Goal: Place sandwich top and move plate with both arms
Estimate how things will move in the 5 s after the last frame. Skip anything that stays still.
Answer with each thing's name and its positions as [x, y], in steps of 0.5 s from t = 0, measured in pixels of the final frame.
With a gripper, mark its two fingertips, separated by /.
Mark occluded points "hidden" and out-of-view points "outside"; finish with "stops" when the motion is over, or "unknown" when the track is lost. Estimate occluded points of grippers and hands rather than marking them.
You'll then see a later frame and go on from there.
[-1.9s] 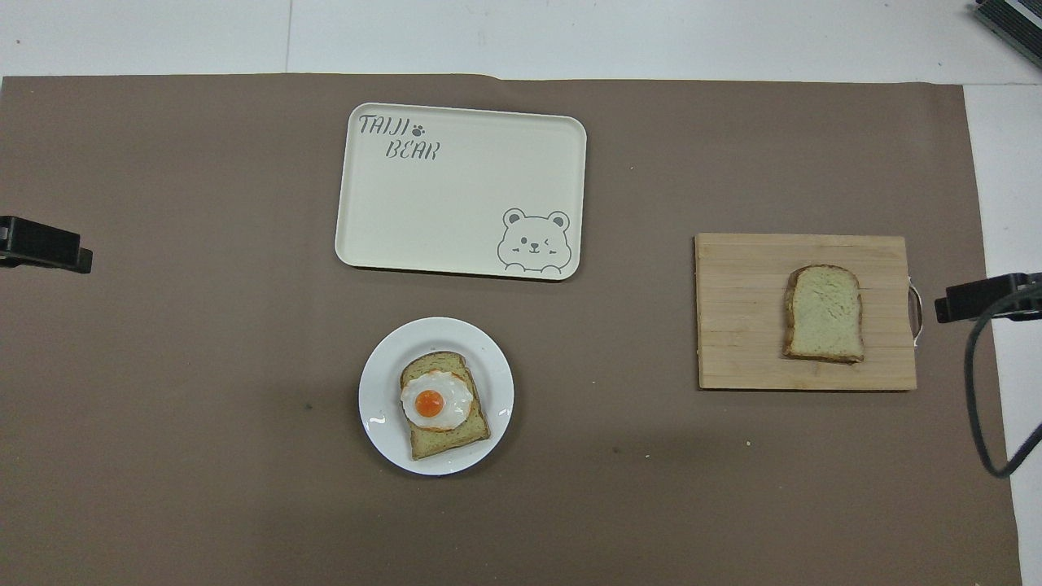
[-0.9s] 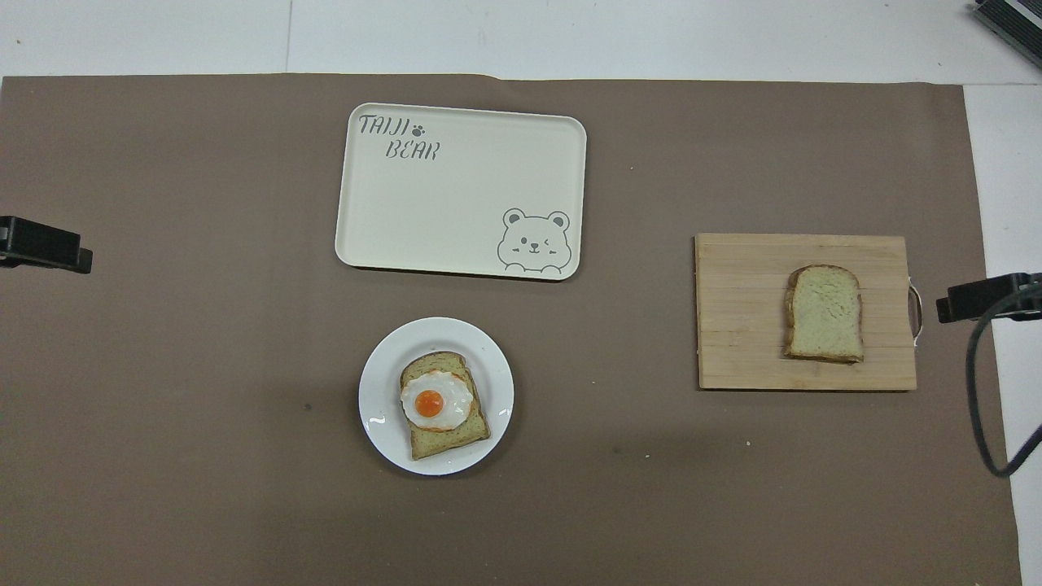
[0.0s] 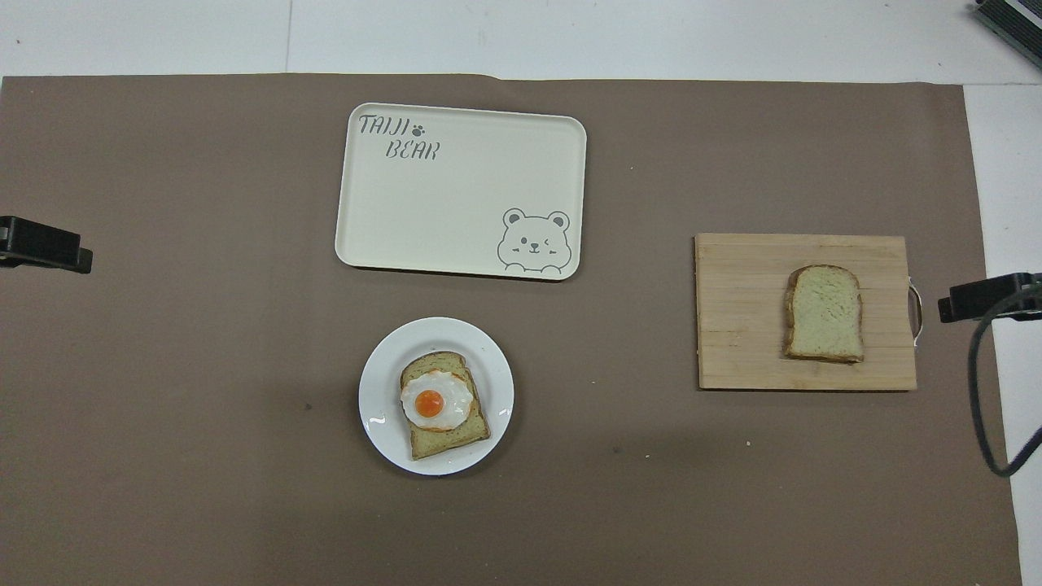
robot's right gripper: outside/[947, 310] outside/[945, 312] [1035, 308]/[940, 312] [1034, 303]/[939, 308] [1038, 301]/[944, 305] [1040, 286]/[952, 298] [985, 268]/[909, 275] [934, 252]/[872, 253] [895, 269]/[839, 272] [883, 290]/[832, 289] [874, 295]/[828, 294]

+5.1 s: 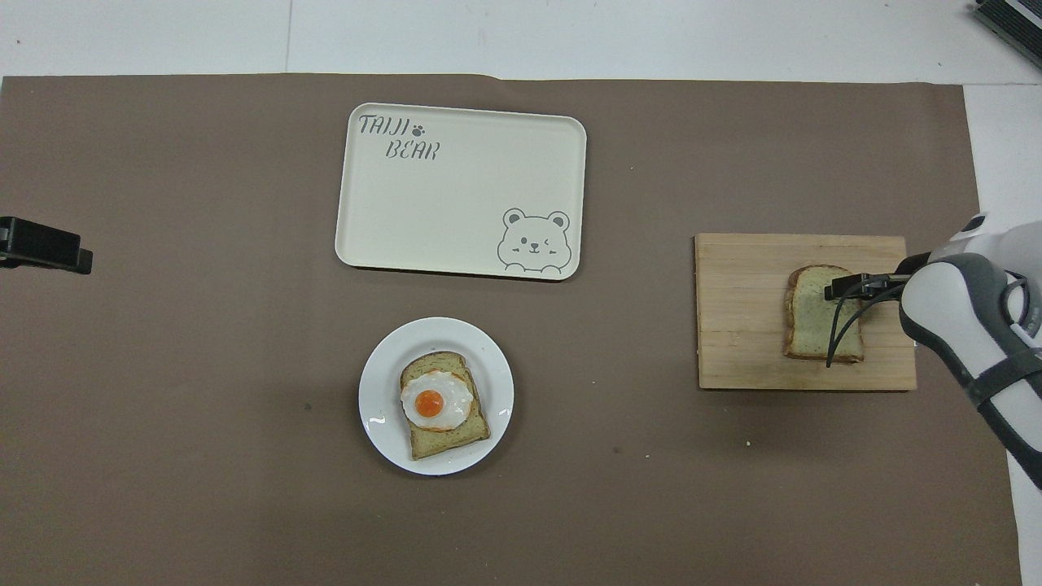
plain bread slice: [824, 314] [824, 312] [825, 311] [825, 311] [827, 303] [835, 304] [754, 318] [705, 325] [621, 339] [554, 357] [521, 368]
robot's right gripper: [870, 295]/[829, 294] [850, 293]/[836, 293] [846, 293]/[839, 292] [847, 291]/[839, 290] [856, 277]/[848, 276] [856, 281]/[849, 281] [779, 292]/[771, 292] [693, 303]/[683, 303] [620, 320]/[611, 320] [565, 333]/[556, 333] [511, 354]/[501, 354]

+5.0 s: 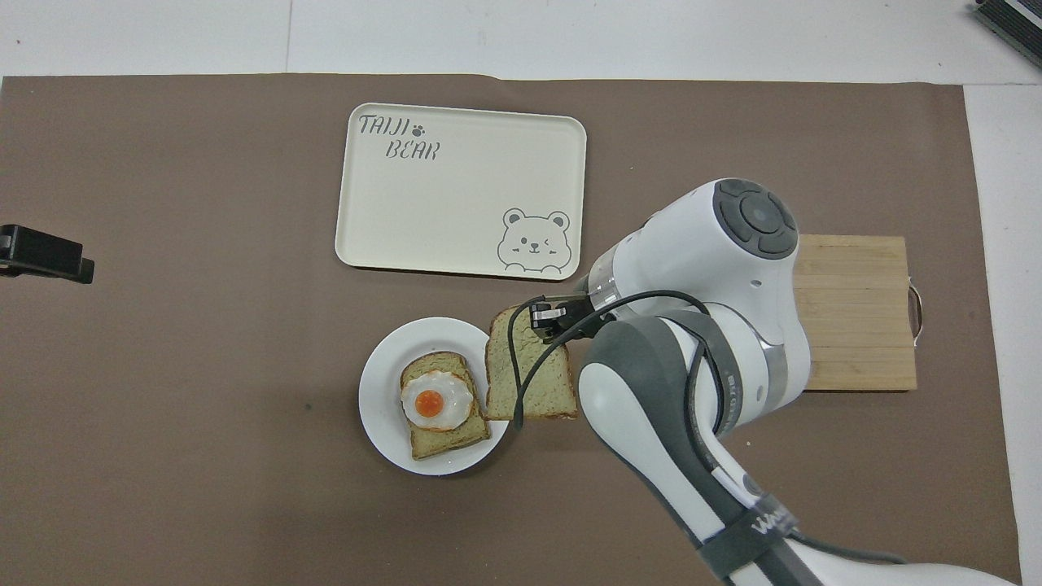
plain bread slice: [529, 365] [427, 401] [427, 404] [430, 407] [432, 405] [434, 403] [435, 402] [439, 403] stops
robot's left gripper: [78, 270]/outside [78, 270]/outside [78, 270]/outside [91, 278]/outside [159, 314]/[82, 315] [241, 326]/[183, 324] [321, 356]/[285, 353] [365, 386]/[339, 385] [387, 401]/[365, 399] [392, 402]/[387, 402] [391, 394]/[388, 394]
robot's right gripper: [516, 354]/[506, 354] [454, 376]/[445, 376] [454, 379]/[444, 379] [460, 382]/[451, 382] [473, 379]/[450, 379] [515, 347]/[455, 347] [613, 295]/[549, 293] [698, 269]/[630, 266] [810, 257]/[734, 252] [873, 250]/[789, 243] [963, 242]/[870, 229]

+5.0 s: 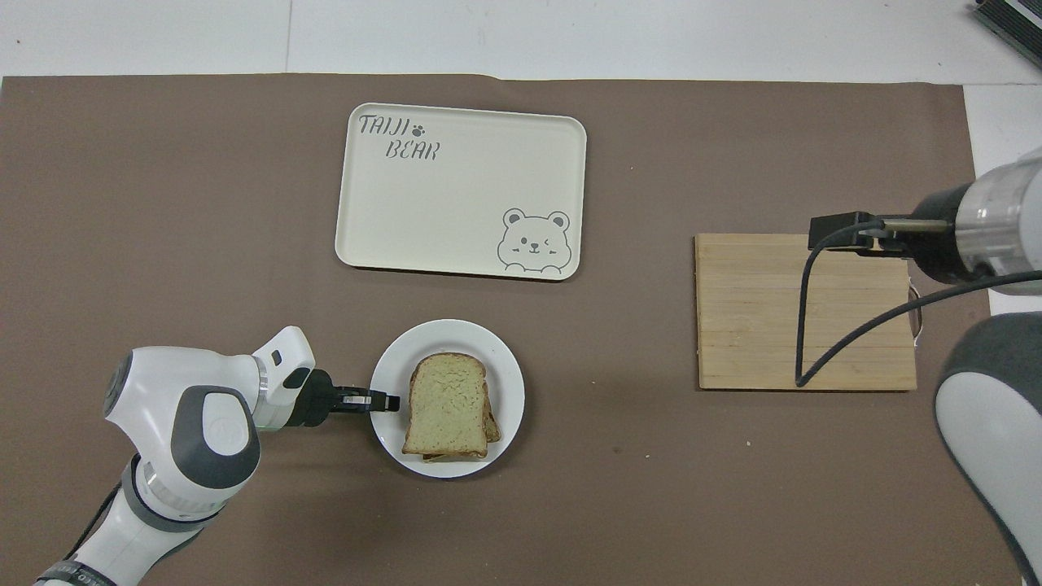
plain bread slice: [446, 405] [443, 386] [437, 345] [441, 236] [466, 195] stops
round white plate: [448, 399] [441, 382] [431, 342] [434, 238] [461, 195] [462, 190] stops
bread slice with fried egg: [454, 409] [448, 390] [440, 350] [446, 246] [471, 203] stops
robot's left gripper: [393, 395]/[389, 396] [374, 359]/[371, 359] [369, 326]/[367, 327] [373, 257]/[371, 259] [402, 208]/[400, 211] [406, 203]/[403, 206] [410, 196]/[407, 198] [390, 173]/[361, 191] [283, 181]/[233, 196] [165, 208]/[88, 205] [68, 264]/outside
robot's right gripper: [956, 242]/[863, 230] [1032, 256]/[934, 236] [1037, 277]/[937, 260] [999, 288]/[903, 280] [999, 290]/[905, 280] [1003, 299]/[909, 297] stops

